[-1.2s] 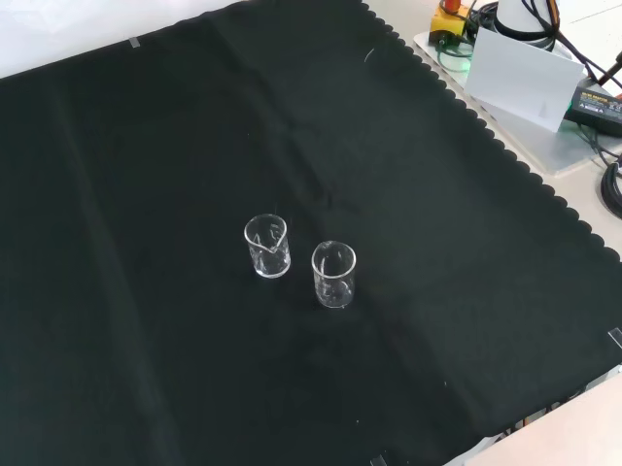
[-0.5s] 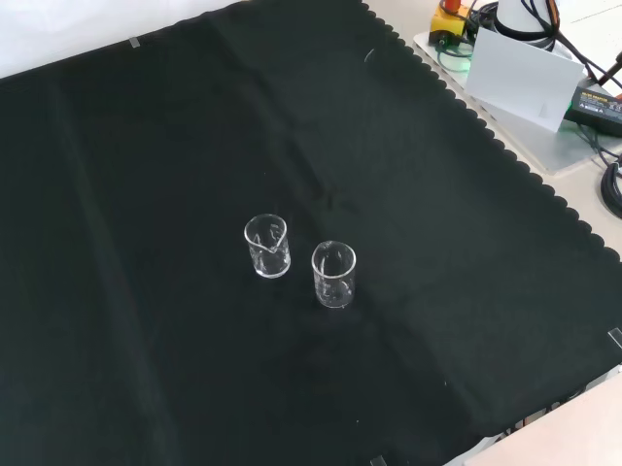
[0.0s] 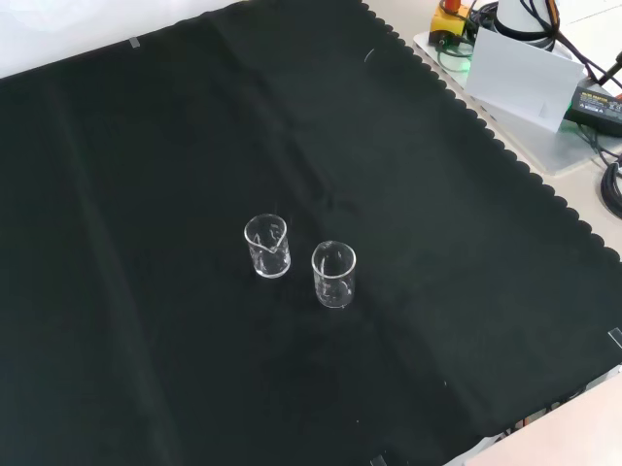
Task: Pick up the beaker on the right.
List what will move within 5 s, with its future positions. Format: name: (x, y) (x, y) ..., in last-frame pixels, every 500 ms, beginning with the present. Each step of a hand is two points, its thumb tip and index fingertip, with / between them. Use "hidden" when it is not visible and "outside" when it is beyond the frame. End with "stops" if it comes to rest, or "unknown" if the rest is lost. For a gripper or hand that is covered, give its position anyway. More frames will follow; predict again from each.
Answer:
white and black robot hand: outside outside (318, 16)/(249, 2) (308, 52)/(237, 44) (298, 88)/(224, 85) (292, 127)/(220, 133) (290, 163)/(220, 177) (293, 178)/(223, 195) (295, 192)/(225, 212) (295, 206)/(225, 226) (294, 218)/(224, 240)

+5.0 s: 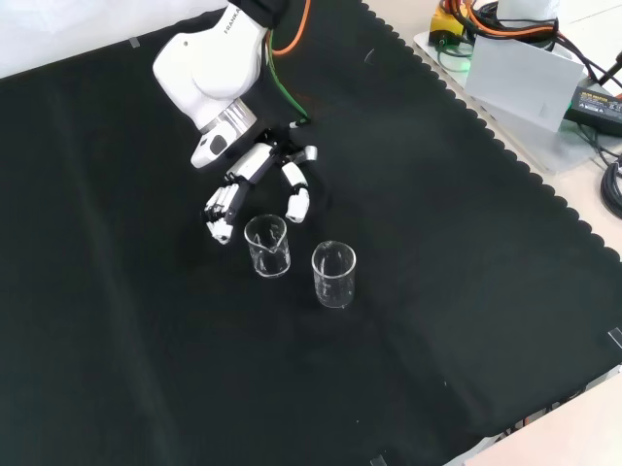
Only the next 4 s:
clear glass beaker: (267, 247) (267, 247) (267, 247) (267, 247) (267, 247) (267, 247) (271, 246) (272, 238) (272, 220)
white and black robot hand: (294, 218)/(224, 240) (295, 226)/(226, 250) (296, 231)/(230, 255) (297, 235)/(233, 259) (297, 239)/(235, 263) (296, 243)/(232, 265) (300, 246)/(246, 264) (301, 241)/(253, 253) (301, 224)/(252, 236)

